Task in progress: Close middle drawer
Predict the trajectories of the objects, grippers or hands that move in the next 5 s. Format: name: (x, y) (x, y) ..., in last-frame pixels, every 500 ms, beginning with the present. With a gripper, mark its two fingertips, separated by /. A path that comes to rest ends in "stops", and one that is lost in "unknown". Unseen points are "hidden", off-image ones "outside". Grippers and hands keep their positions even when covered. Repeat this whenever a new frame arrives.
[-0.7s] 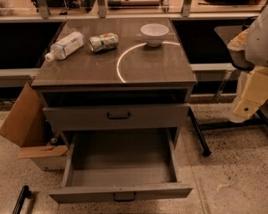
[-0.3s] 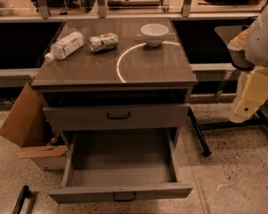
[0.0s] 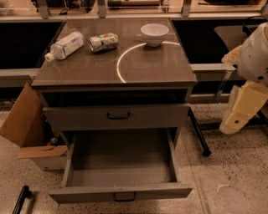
robot gripper with yellow fingers: (223, 60)/(226, 130) (207, 94)/(205, 158) (188, 128)/(187, 189) (184, 132)/(183, 192) (174, 145)/(174, 198) (164, 165)/(165, 201) (162, 179)/(161, 197) (160, 186)/(160, 195) (161, 193)/(160, 201) (162, 199)/(161, 207) (161, 197)/(160, 204)

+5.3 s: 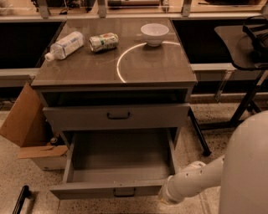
gray drawer with black handle: (122, 160) (122, 156) (121, 153) (121, 151) (121, 148) (122, 144) (122, 139) (121, 135) (121, 131) (121, 128) (121, 126)
robot gripper with yellow fingers: (160, 195)/(160, 200) (156, 190)/(157, 195) (150, 188)/(151, 194) (148, 185)/(148, 190) (148, 181)/(148, 186) (148, 176)/(149, 179) (149, 168)/(149, 171) (150, 162)/(150, 165) (152, 157)/(152, 160) (152, 152)/(152, 155) (152, 150)/(152, 153)

